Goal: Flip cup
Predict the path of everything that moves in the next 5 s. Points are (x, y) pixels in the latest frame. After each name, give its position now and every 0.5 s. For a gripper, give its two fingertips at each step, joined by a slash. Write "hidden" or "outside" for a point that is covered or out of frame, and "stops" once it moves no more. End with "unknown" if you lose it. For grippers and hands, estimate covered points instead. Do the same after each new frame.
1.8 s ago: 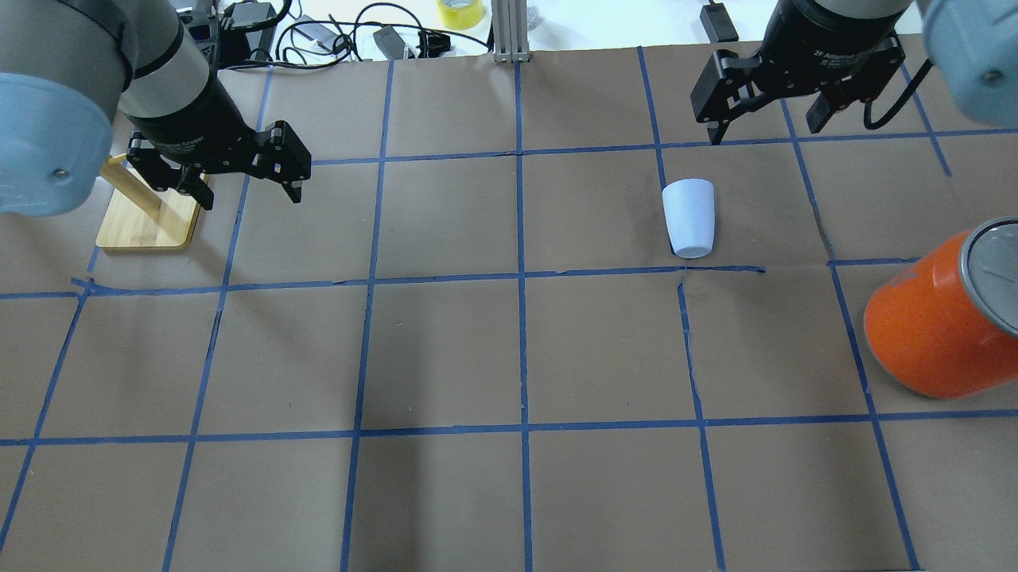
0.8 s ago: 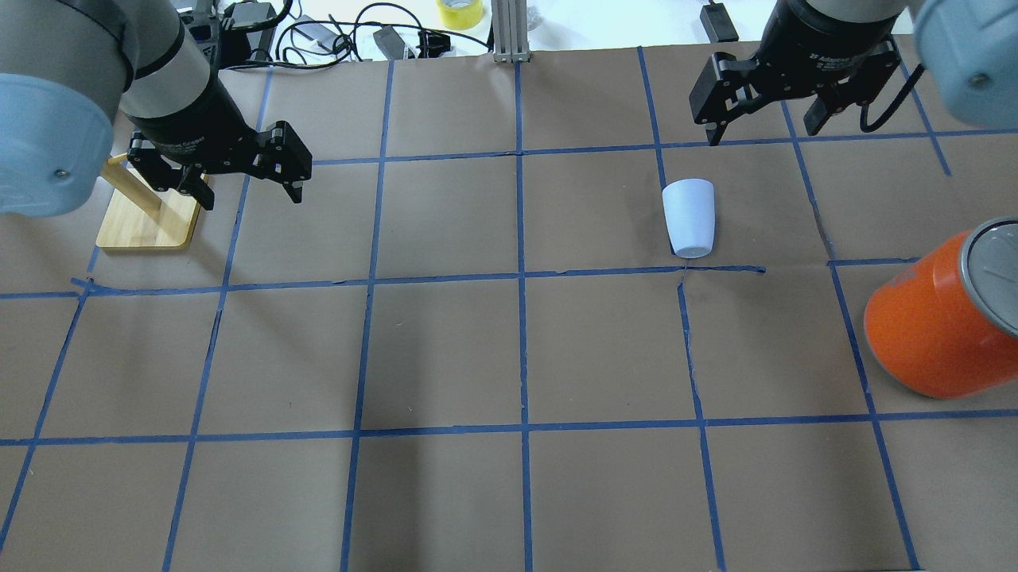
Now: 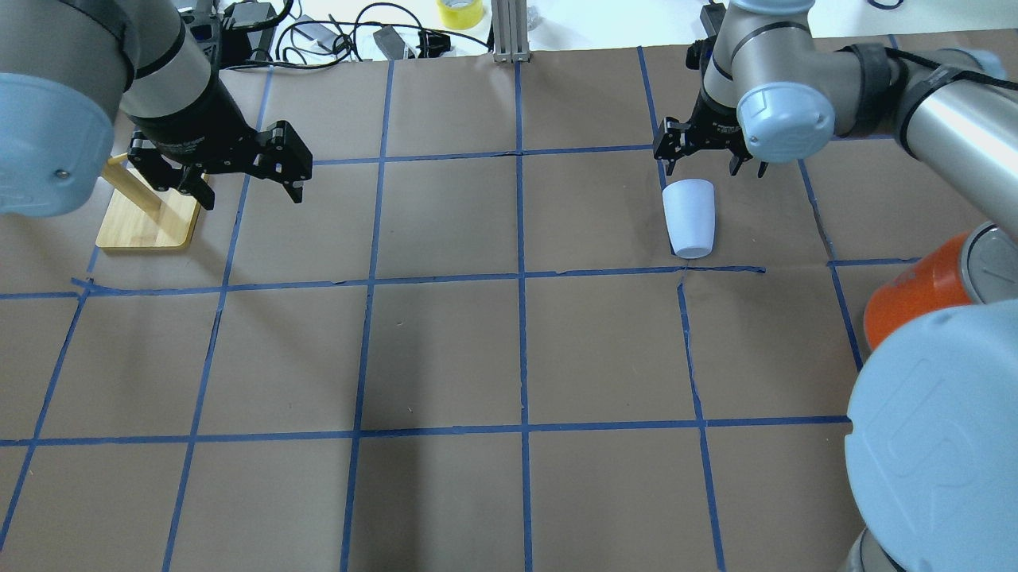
pale blue cup: (689, 218) (689, 218) (688, 217) (688, 217) (666, 216) (552, 217) (504, 239) (504, 246) (495, 249) (479, 254) (479, 254)
robot's right gripper: (673, 169)/(731, 169) (665, 190)/(721, 191) (664, 198)/(719, 199) (664, 204)/(715, 205) (647, 187)/(694, 184) (521, 201)/(567, 188) (467, 234)/(507, 207) (471, 250)/(493, 209) (463, 266)/(471, 222) (459, 276)/(462, 230) (465, 277)/(465, 233)

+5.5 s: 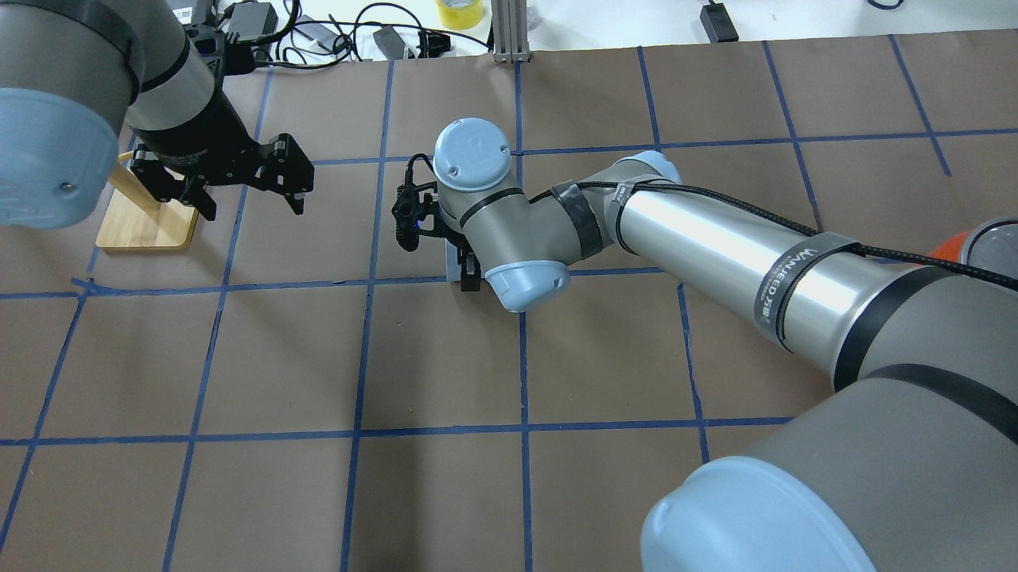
pale blue cup: (479, 254) (479, 254) (479, 254) (479, 254) (479, 254) (479, 254) (479, 254) (469, 243) (456, 228) (422, 213) (370, 199)
robot's left gripper: (218, 214)/(298, 207) (219, 212)/(299, 206) (226, 207)/(302, 198) (334, 195)/(391, 173) (400, 224)/(445, 199) (431, 243)/(470, 214) (448, 252)/(487, 223) (472, 246)/(487, 235) (474, 210)/(477, 207) (427, 187)/(430, 185) (336, 163)/(339, 163)
robot's right gripper: (471, 276)/(470, 224) (504, 242)/(509, 188) (586, 194)/(605, 136) (660, 170)/(699, 117) (672, 154)/(733, 114) (700, 150)/(781, 129) (704, 156)/(792, 147) stops

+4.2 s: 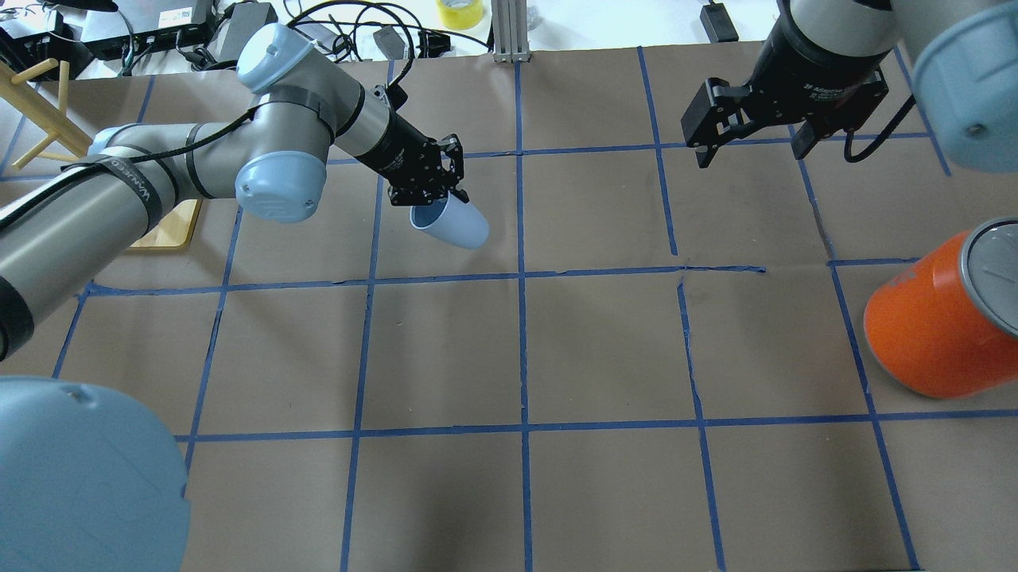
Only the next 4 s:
pale blue cup: (450, 221) (398, 207) (346, 192) (294, 178) stops
robot's left gripper: (461, 200)/(463, 198) (383, 172)/(386, 171) (322, 163)/(326, 163) (313, 168)/(317, 168) (304, 175)/(321, 174) (255, 156)/(316, 153) (204, 142)/(281, 138) (216, 171)/(295, 160) (207, 196)/(289, 186)

